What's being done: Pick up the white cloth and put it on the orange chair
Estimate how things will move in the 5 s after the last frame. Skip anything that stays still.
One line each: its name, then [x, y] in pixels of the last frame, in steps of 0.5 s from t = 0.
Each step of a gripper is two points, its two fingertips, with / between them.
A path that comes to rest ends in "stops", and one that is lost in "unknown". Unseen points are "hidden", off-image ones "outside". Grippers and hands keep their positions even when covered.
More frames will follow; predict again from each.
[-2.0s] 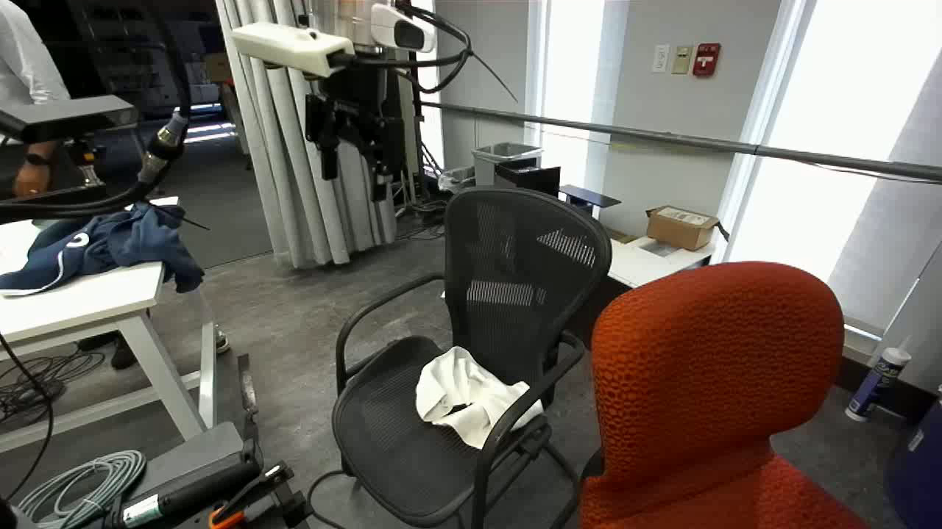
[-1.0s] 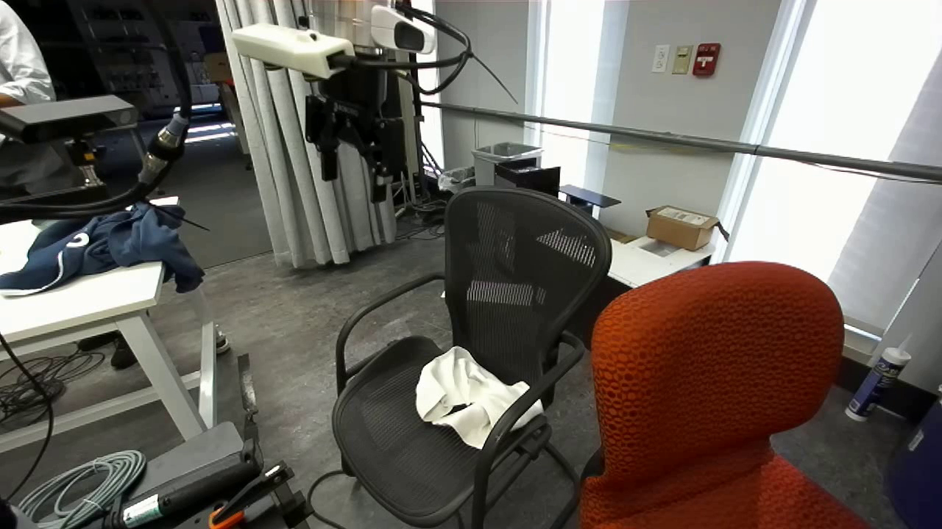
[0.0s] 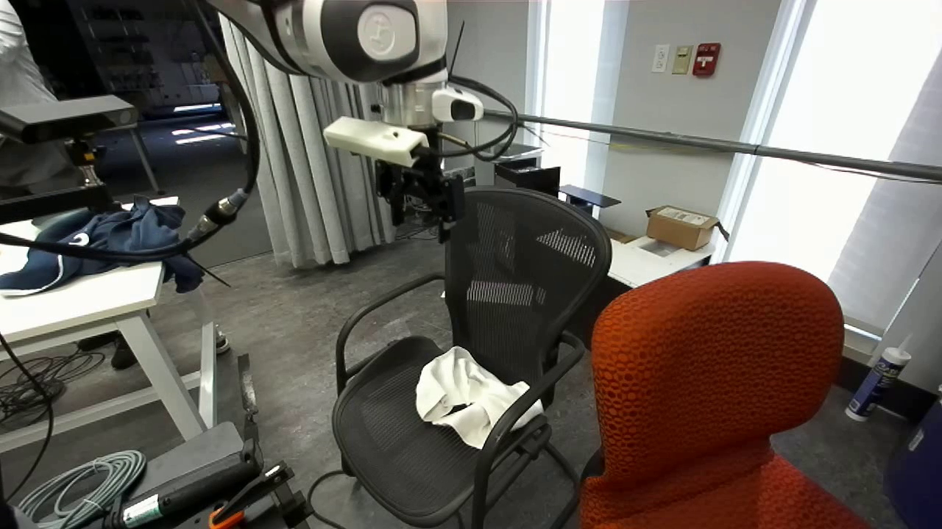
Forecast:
gripper: [445, 240]/[402, 225] [449, 271]/[408, 258] [450, 269]/[409, 256] [454, 305]/[415, 290] [470, 375]/[437, 355] [484, 395]/[455, 374] [487, 407]/[460, 390] [477, 421]/[451, 407] [477, 421]/[451, 406] [491, 415]/[465, 403] [495, 413]/[470, 402]

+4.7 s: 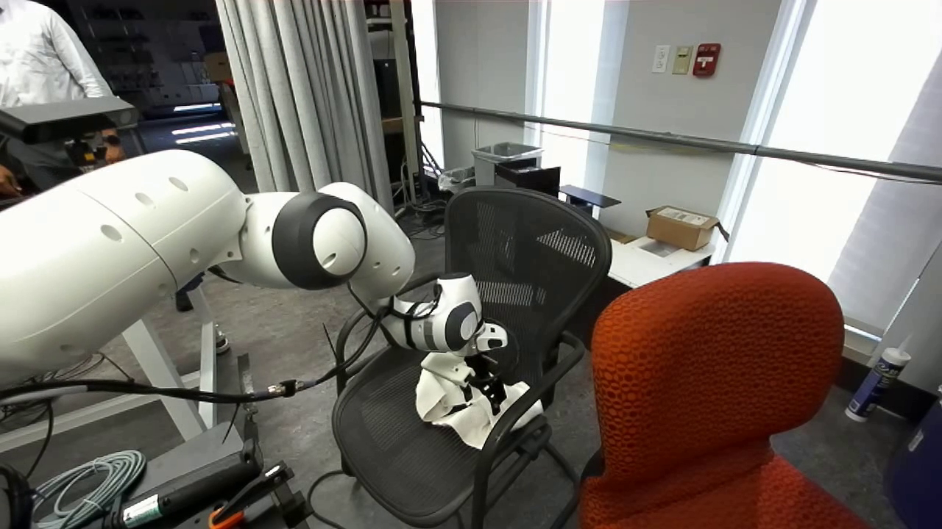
white cloth: [471, 397] [472, 397] [473, 397] [479, 385] [489, 366] [514, 339] [530, 325] [538, 318] [546, 311] [587, 281] [665, 244]
gripper: [496, 412]/[470, 400] [494, 416]/[472, 405] [495, 404]/[489, 401] [514, 377]/[514, 377] [530, 329]/[530, 329] [558, 282]/[558, 282] [588, 241]/[588, 241] [589, 234]/[589, 234] [588, 233]/[588, 233] [634, 194]/[634, 194] [730, 140]/[730, 140]

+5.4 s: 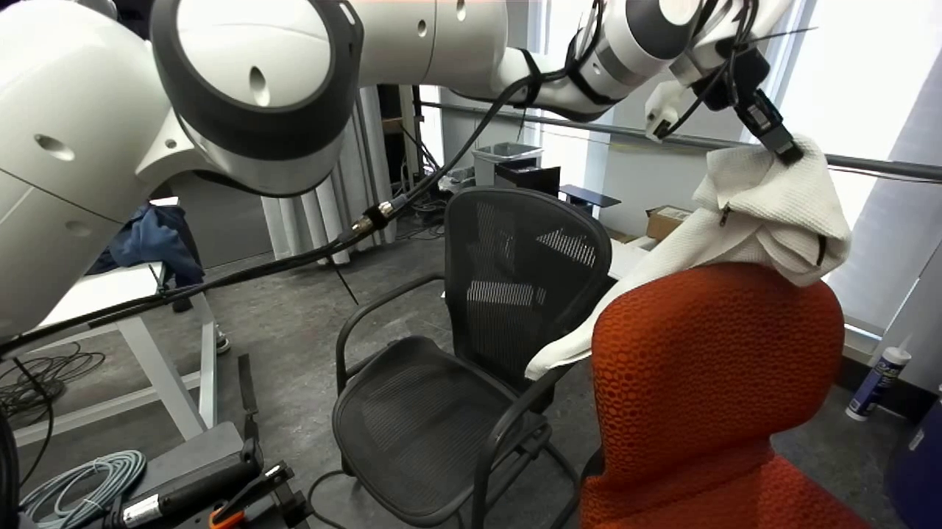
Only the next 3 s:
white cloth: [726, 235] [715, 291] [704, 347] [704, 348] [720, 369] [735, 377] [749, 381]
orange chair: [714, 404] [714, 404] [714, 404] [714, 404] [717, 404] [726, 404] [737, 403]
gripper: [796, 157]/[796, 157] [790, 322]/[790, 322] [729, 377]/[729, 377] [726, 377]/[727, 373] [711, 344]/[713, 325] [709, 312]/[705, 288] [713, 235]/[688, 217]

